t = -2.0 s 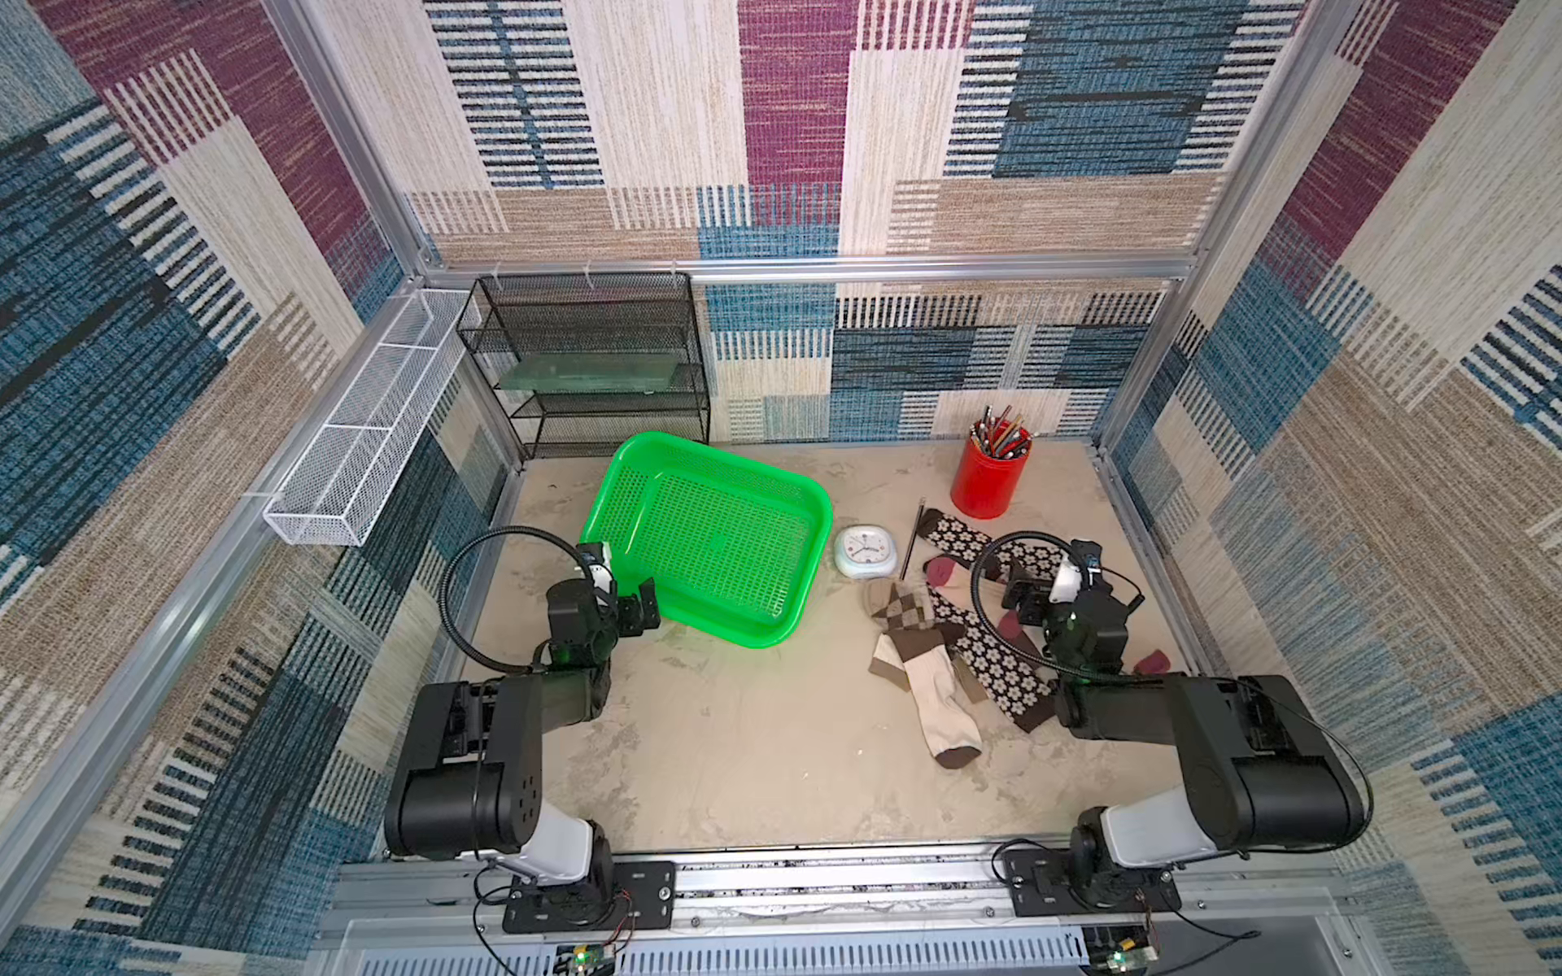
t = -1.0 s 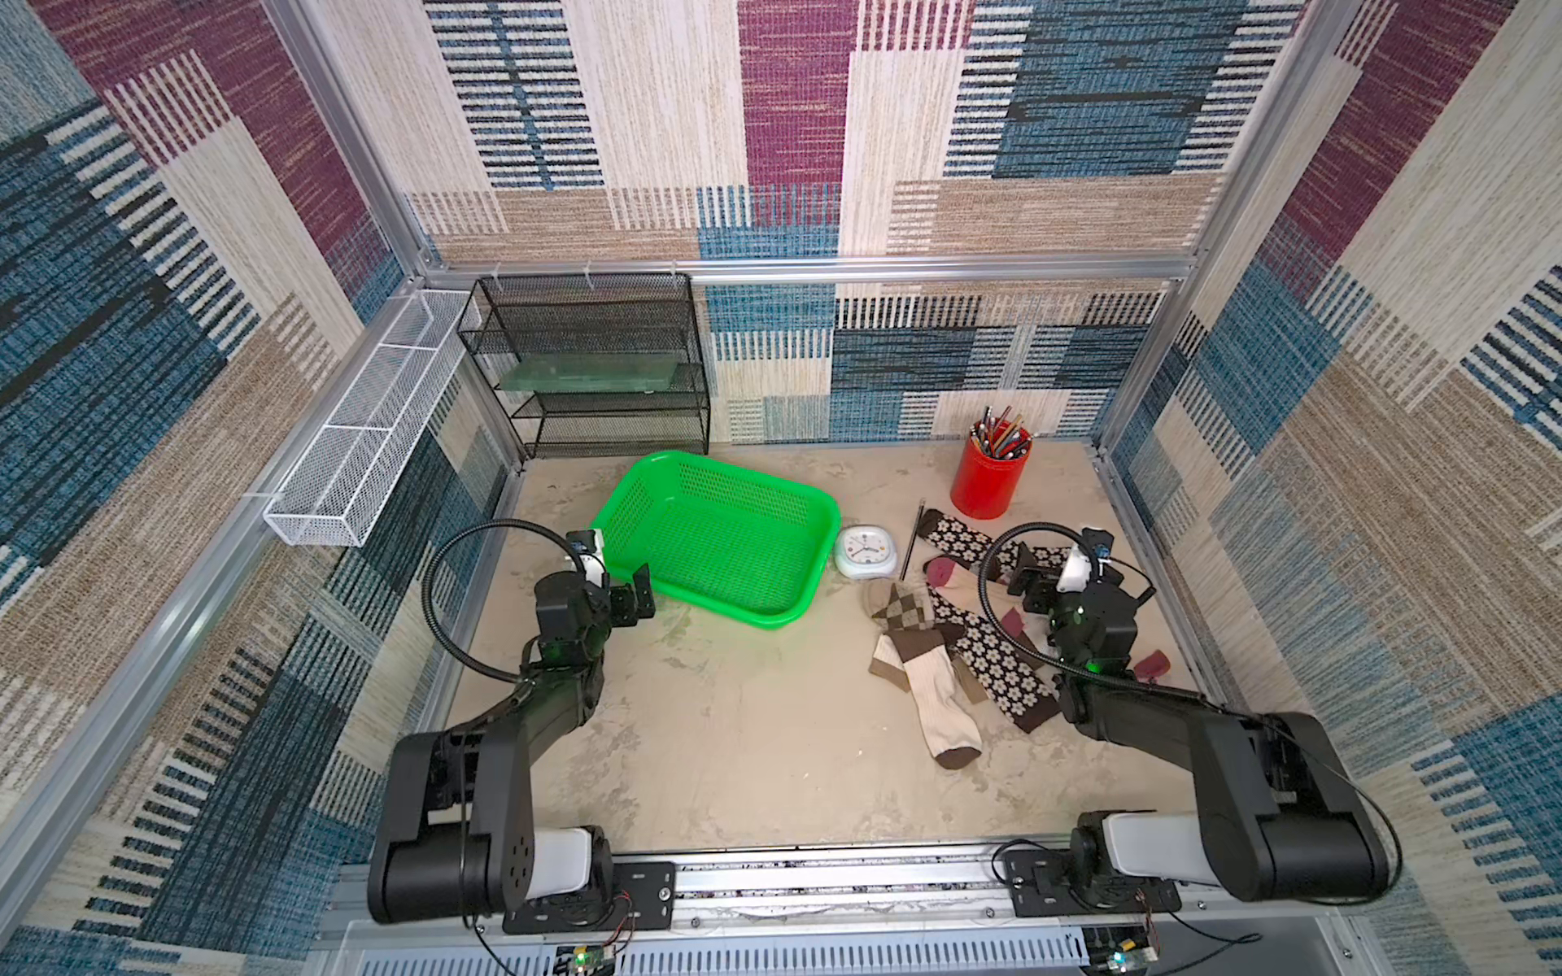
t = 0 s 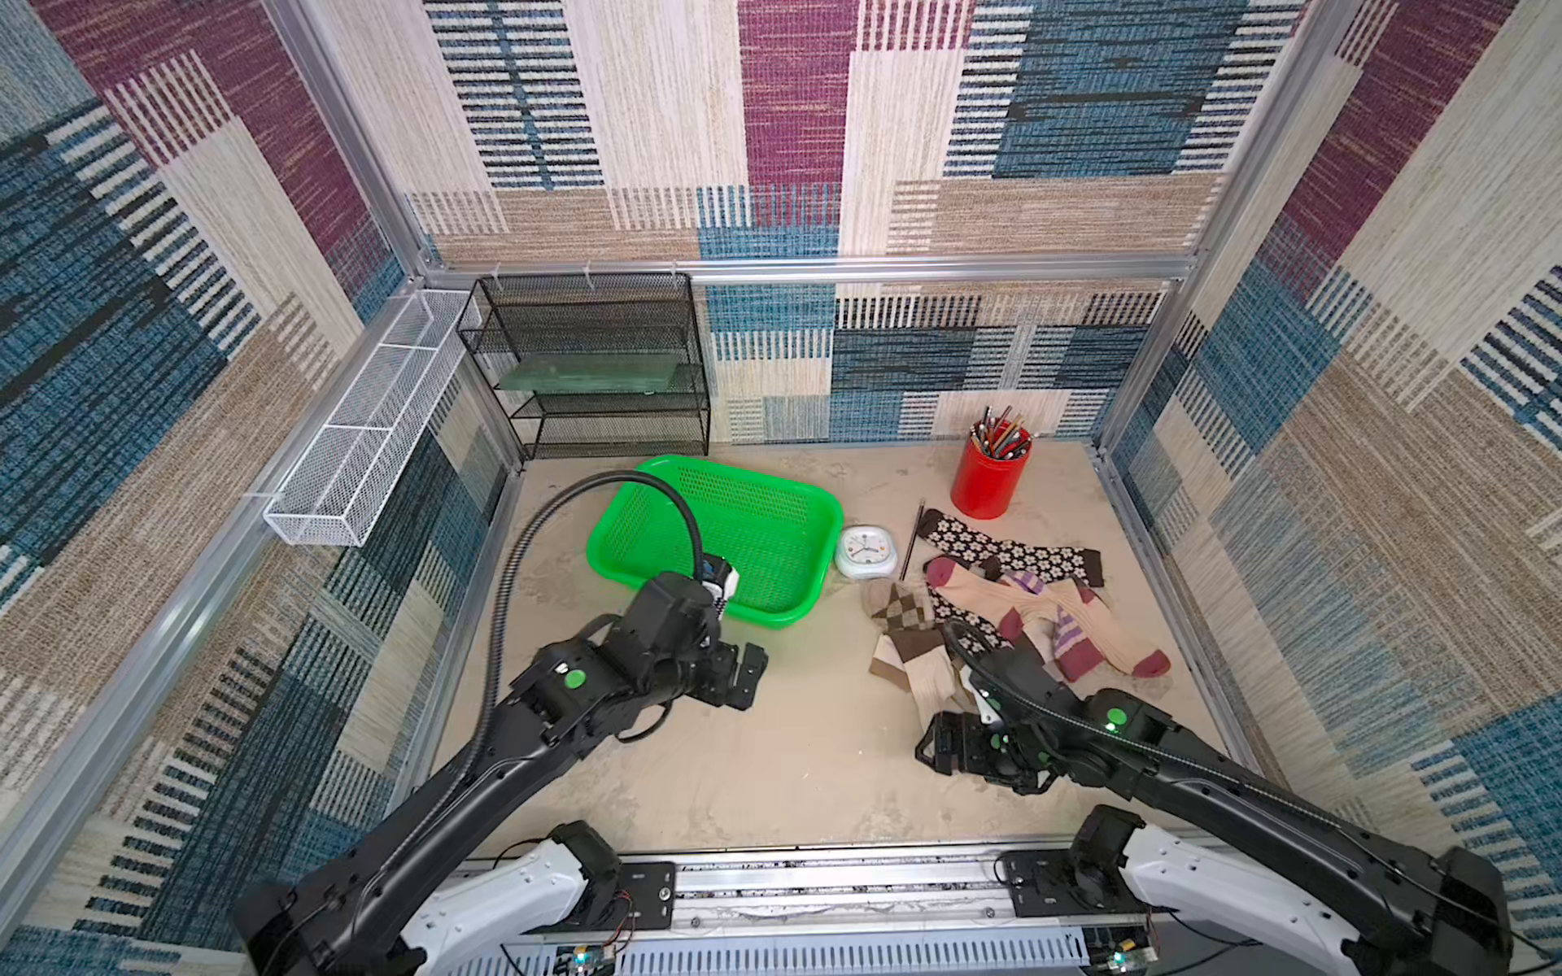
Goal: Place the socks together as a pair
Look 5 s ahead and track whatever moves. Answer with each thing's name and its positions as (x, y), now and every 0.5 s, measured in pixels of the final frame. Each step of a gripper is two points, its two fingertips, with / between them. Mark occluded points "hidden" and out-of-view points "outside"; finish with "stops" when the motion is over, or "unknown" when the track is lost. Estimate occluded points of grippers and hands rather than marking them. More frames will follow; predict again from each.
cream and brown sock: (932, 691) (932, 691) (919, 686) (835, 675) (748, 687) (815, 695) (848, 701) stops
robot's left gripper: (697, 638)/(763, 660) (690, 697)/(757, 708) (670, 711)/(738, 718) (653, 703)/(722, 701) (570, 673)/(645, 654) (645, 690)/(708, 682) (731, 713)/(784, 724) (784, 722)/(812, 728) (789, 719)/(810, 723) (790, 716)/(807, 719) (780, 717)/(797, 720)
robot's right gripper: (918, 754)/(974, 766) (936, 739)/(969, 746) (938, 727)/(941, 727) (832, 674)/(835, 673) (768, 681)/(770, 680) (889, 723)/(892, 724) (910, 683)/(938, 700) (907, 731)/(941, 734) (903, 750)/(937, 745) (911, 748)/(929, 744) (902, 708)/(905, 708)

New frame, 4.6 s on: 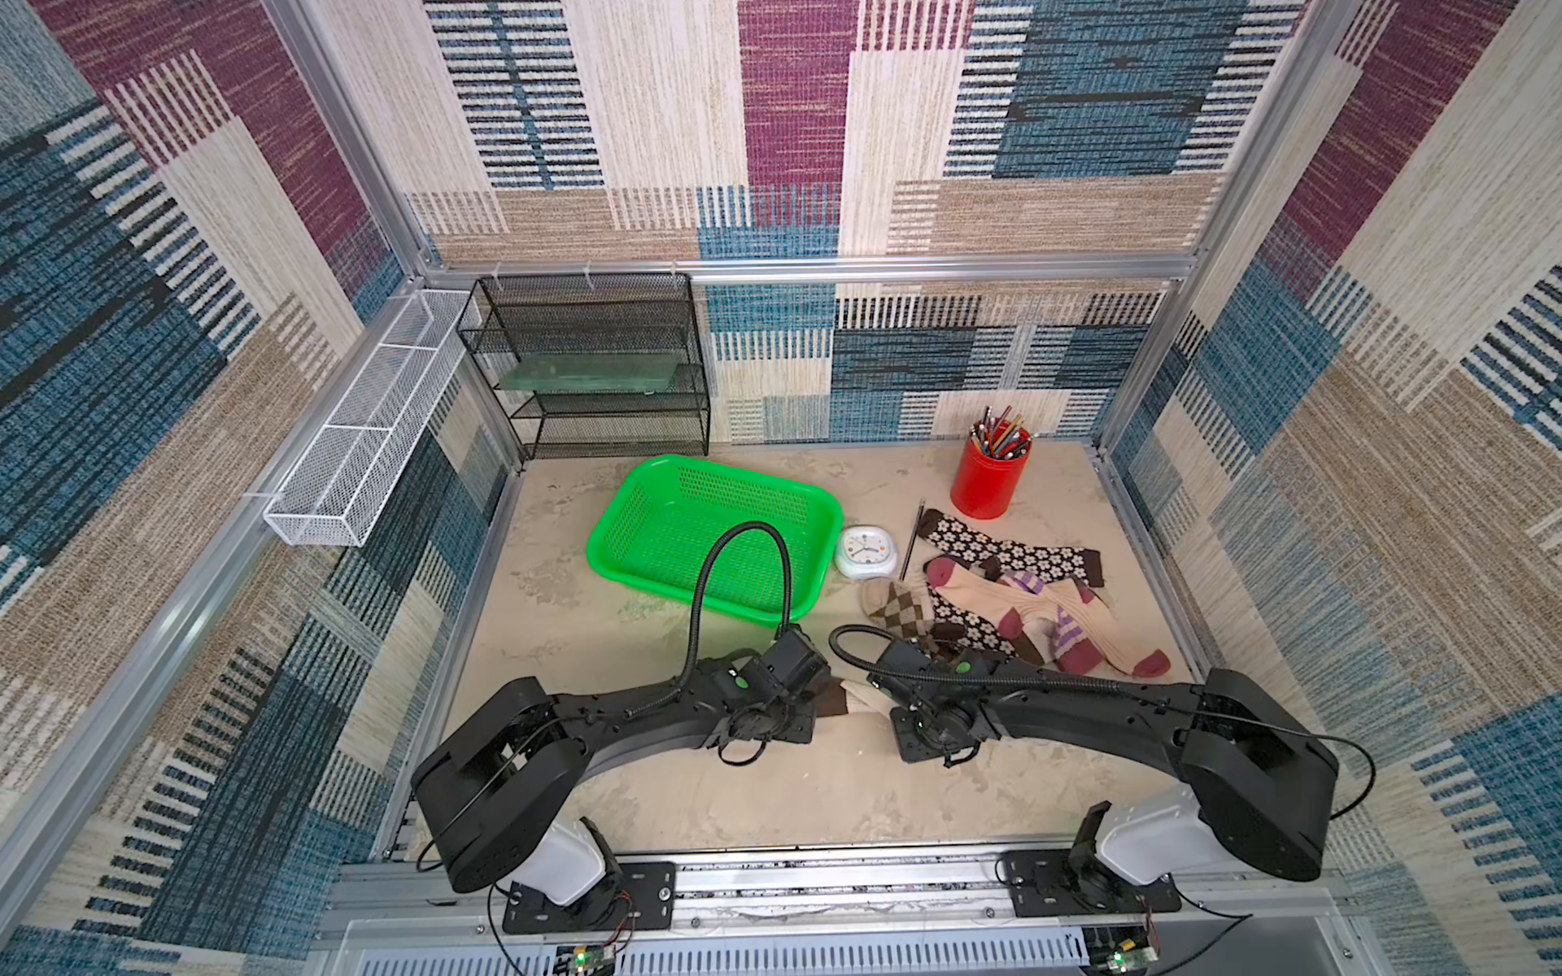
cream and brown sock: (852, 700) (852, 694) (852, 688) (859, 695) (859, 695) (859, 695) (857, 686) (852, 678) (847, 673) (836, 679) (824, 686)
robot's left gripper: (789, 716)/(806, 719) (781, 715)/(798, 718) (787, 705)/(804, 708) (790, 705)/(807, 708) (790, 706)/(805, 709) (789, 707)/(804, 710) (786, 709)/(801, 712) (777, 709)/(792, 712) (765, 710)/(779, 714) (756, 713)/(771, 717) (751, 726)/(758, 728)
robot's right gripper: (917, 741)/(924, 740) (907, 700)/(910, 701) (922, 655)/(942, 667) (929, 694)/(954, 695) (907, 754)/(929, 752) (918, 741)/(936, 739) (927, 713)/(928, 712) (922, 674)/(922, 674) (921, 642)/(925, 645) (916, 603)/(928, 608) (895, 703)/(914, 706)

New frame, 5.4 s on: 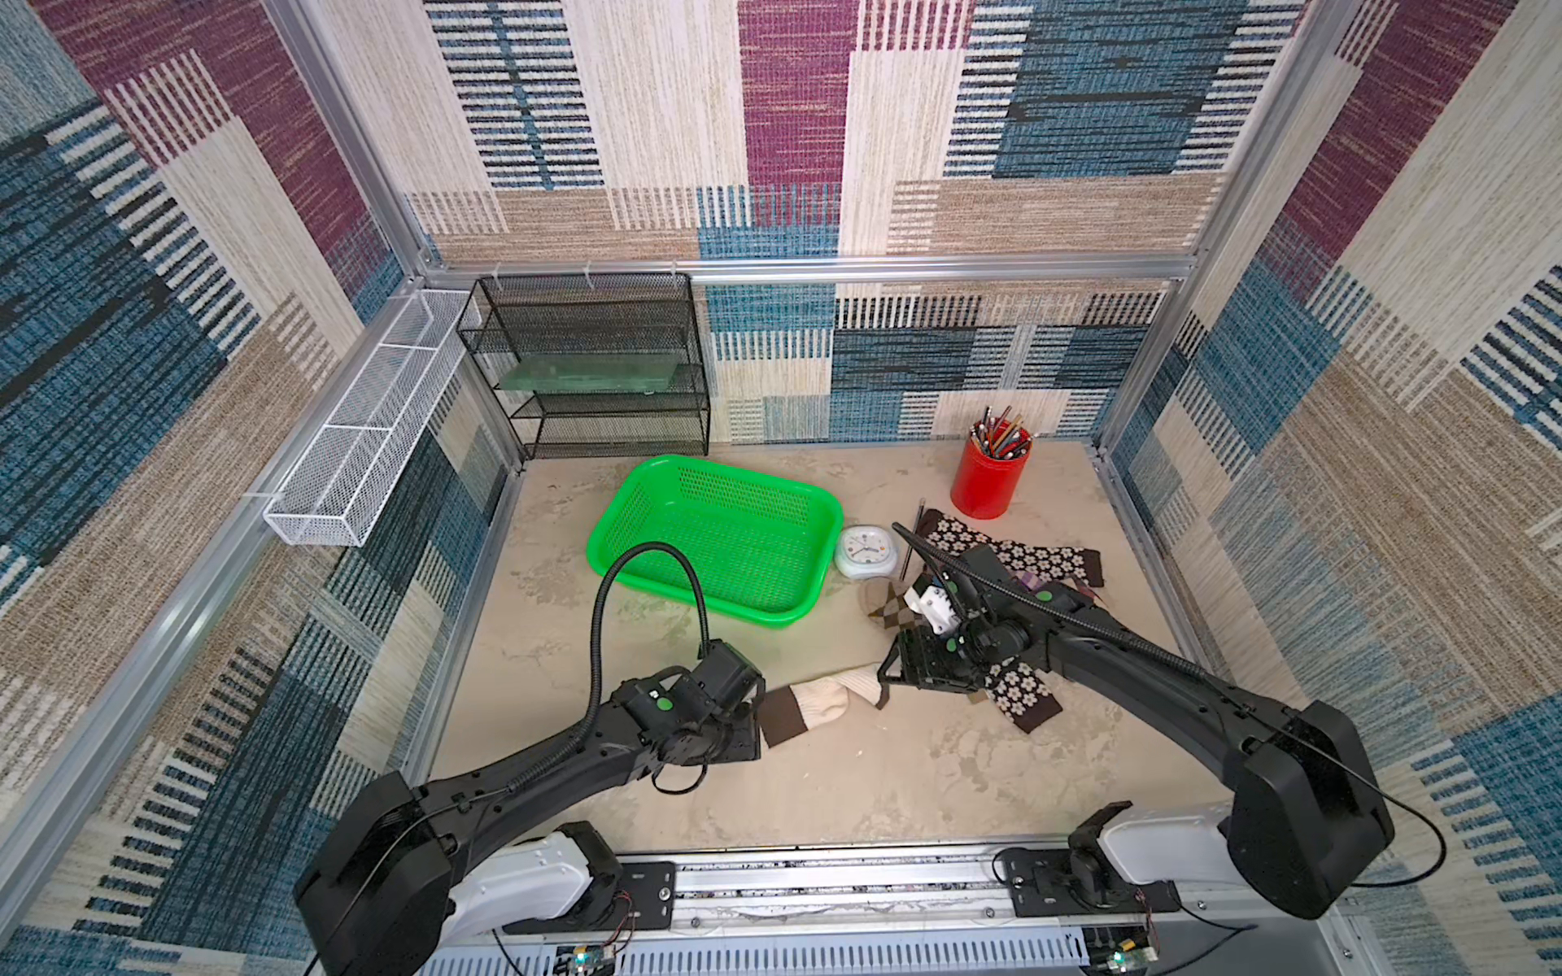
cream and brown sock: (801, 705) (801, 703) (820, 686) (847, 683) (829, 701) (798, 719) (798, 722) (798, 722) (798, 722) (781, 718) (776, 732)
robot's left gripper: (717, 741)/(758, 737) (725, 735)/(729, 734) (776, 675)/(777, 675) (858, 660)/(859, 660) (775, 693)/(777, 693) (727, 719)/(728, 719) (727, 703)/(728, 703) (725, 710)/(726, 710) (725, 712)/(726, 711) (715, 712)/(716, 712) (691, 706)/(692, 706)
robot's right gripper: (879, 677)/(914, 683) (879, 657)/(915, 660) (909, 627)/(949, 637) (923, 614)/(965, 625) (893, 660)/(935, 668) (864, 703)/(881, 705) (825, 680)/(851, 679) (825, 788)/(867, 767) (845, 754)/(872, 742) (850, 726)/(852, 725) (860, 767)/(862, 768)

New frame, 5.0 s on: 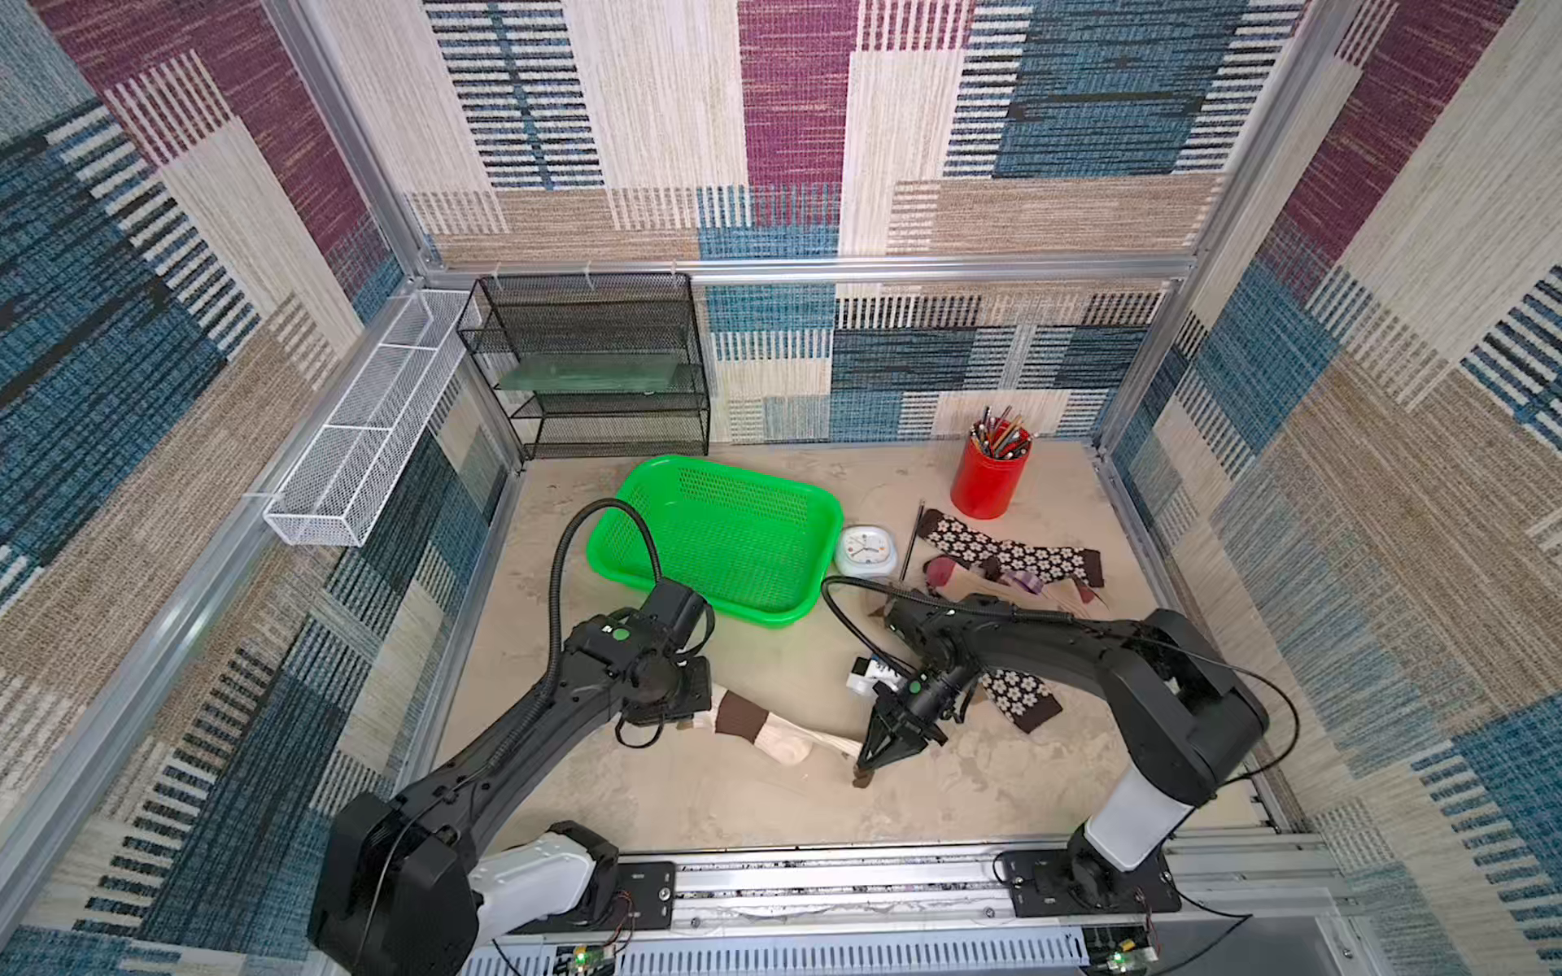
cream and brown sock: (776, 732) (780, 719) (781, 717) (777, 705) (778, 703) (779, 703) (781, 703) (797, 705) (793, 711) (757, 729) (749, 732)
robot's left gripper: (691, 706)/(692, 706) (698, 706)/(698, 706) (697, 707)/(698, 707) (680, 705)/(682, 705) (671, 684)/(701, 682) (767, 719)/(774, 718) (778, 727)/(784, 726) (773, 734)/(778, 733) (768, 737)/(774, 736) (717, 745)/(750, 740) (719, 603)/(773, 598)
robot's right gripper: (860, 767)/(862, 768) (856, 693)/(881, 697) (860, 718)/(866, 717) (878, 692)/(880, 692) (852, 686)/(878, 684) (868, 695)/(890, 696) (868, 699)/(875, 700) (896, 692)/(897, 692) (904, 715)/(914, 716) (910, 651)/(950, 661) (1016, 570)/(1067, 597)

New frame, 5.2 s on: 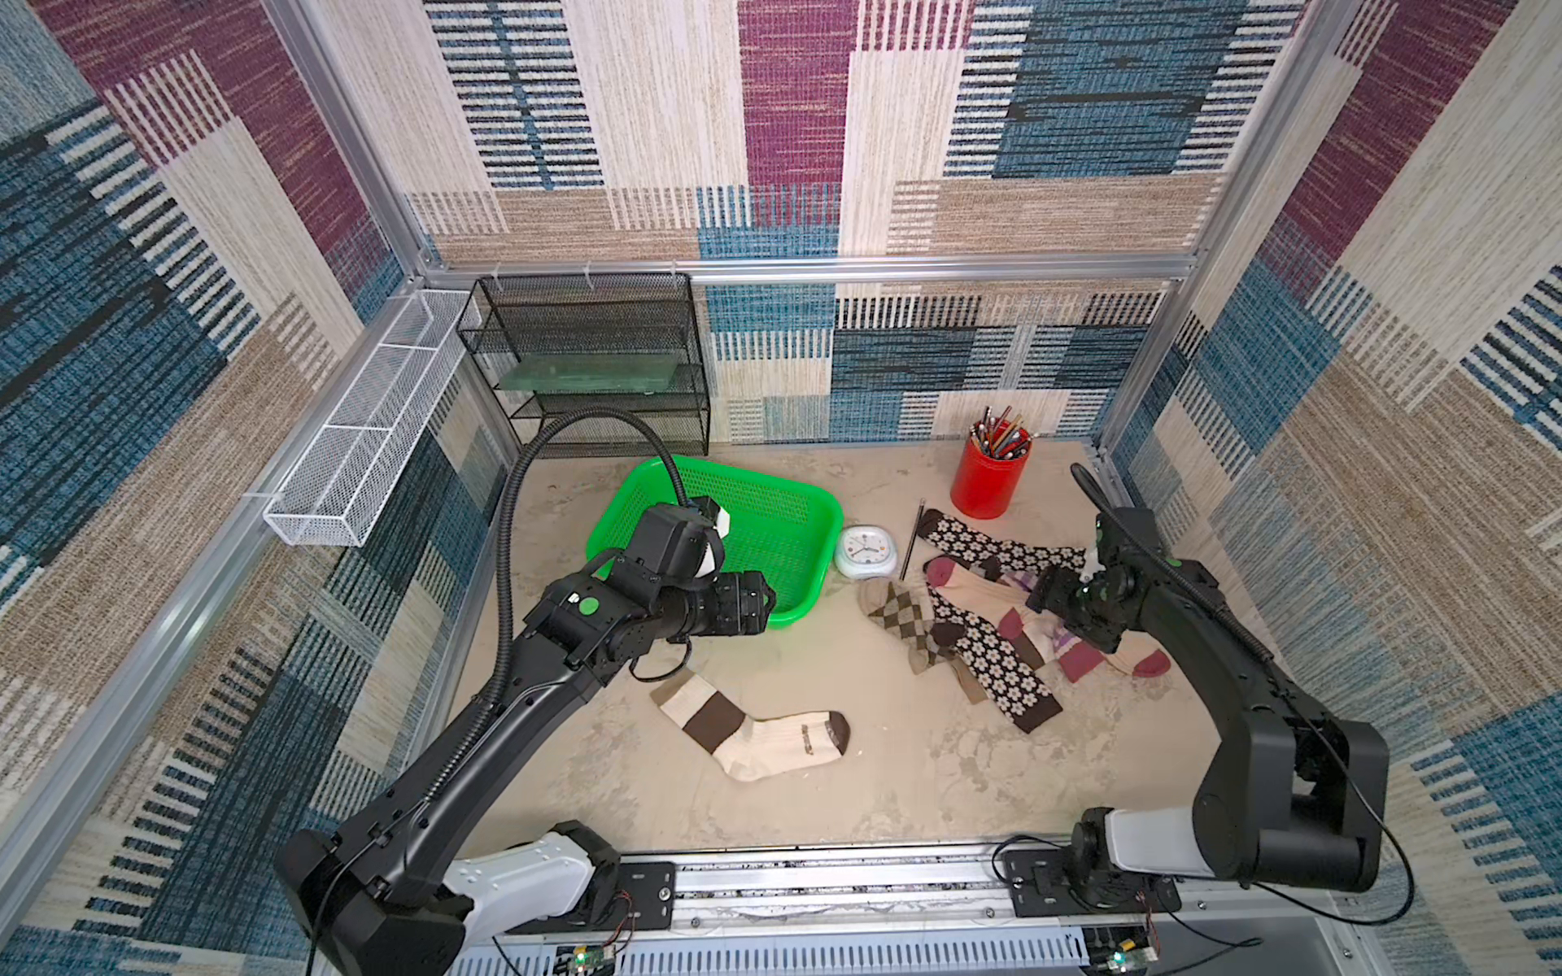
cream and brown sock: (1035, 627) (1035, 627) (1039, 611) (1017, 602) (964, 624) (992, 692) (988, 698) (975, 678) (928, 632) (875, 622) (875, 647)
tan sock with purple stripes: (1013, 617) (1013, 617) (1010, 604) (1003, 595) (987, 603) (969, 642) (969, 644) (960, 641) (934, 649) (917, 682) (917, 687)
robot's left gripper: (721, 601)/(775, 600) (721, 628)/(770, 628) (715, 636)/(764, 637) (713, 633)/(761, 634) (715, 629)/(762, 633) (787, 674)/(832, 692) (818, 689)/(861, 708) (788, 685)/(832, 702) (758, 679)/(802, 695) (751, 658)/(797, 664) (807, 638)/(838, 623)
robot's right gripper: (1027, 602)/(1073, 630) (1028, 640)/(1050, 658) (1043, 643)/(1045, 644) (1039, 565)/(1041, 566) (966, 615)/(967, 616) (1004, 650)/(1038, 678) (965, 716)/(1000, 731) (956, 715)/(985, 721) (924, 641)/(927, 642) (857, 612)/(858, 613) (854, 633)/(856, 635)

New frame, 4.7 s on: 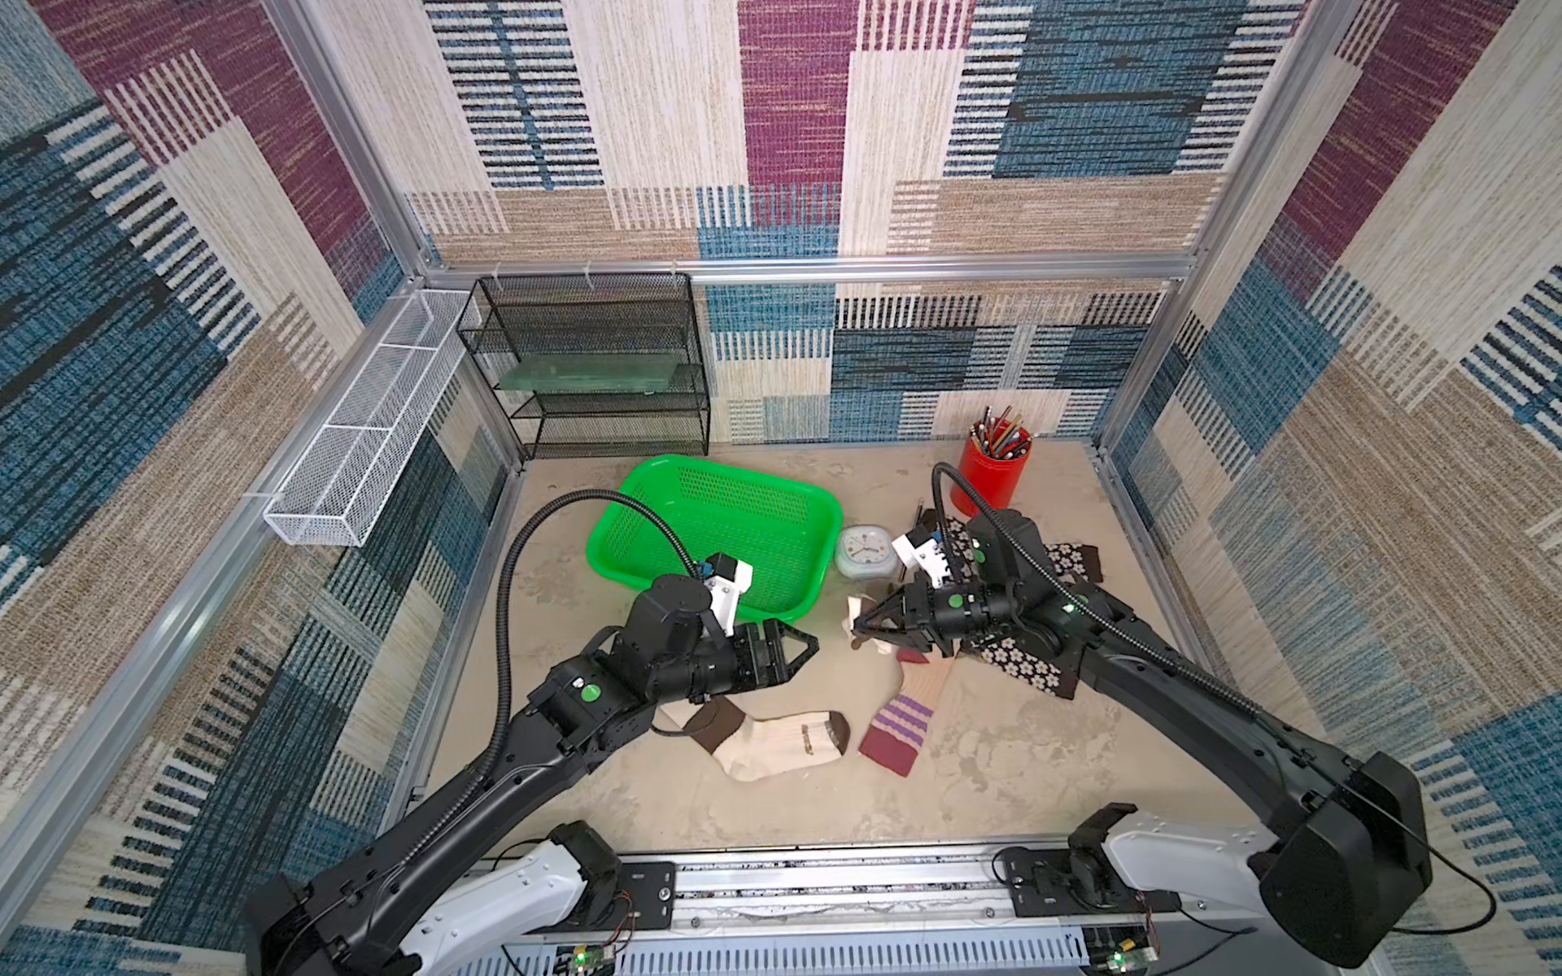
cream and brown sock: (749, 732) (749, 732) (749, 732) (749, 732) (749, 732) (749, 732) (749, 732) (749, 730) (739, 708) (735, 708) (757, 699)
cream and brown sock: (869, 622) (881, 669) (859, 730) (859, 730) (859, 730) (859, 730) (859, 727) (820, 681) (732, 627) (725, 654) (841, 660)
robot's left gripper: (778, 653)/(816, 643) (806, 646)/(836, 630) (784, 679)/(818, 668) (759, 691)/(796, 682) (736, 699)/(774, 690) (724, 704)/(761, 696) (714, 712)/(751, 704) (698, 699)/(736, 689) (636, 656)/(678, 644) (601, 652)/(647, 641) (722, 695)/(765, 697)
robot's right gripper: (855, 626)/(857, 627) (864, 674)/(869, 680) (920, 705)/(946, 728) (842, 653)/(871, 662) (826, 659)/(851, 670) (817, 658)/(840, 670) (832, 660)/(833, 660) (788, 615)/(789, 615) (711, 594)/(712, 594) (738, 603)/(738, 604) (915, 608)/(915, 609)

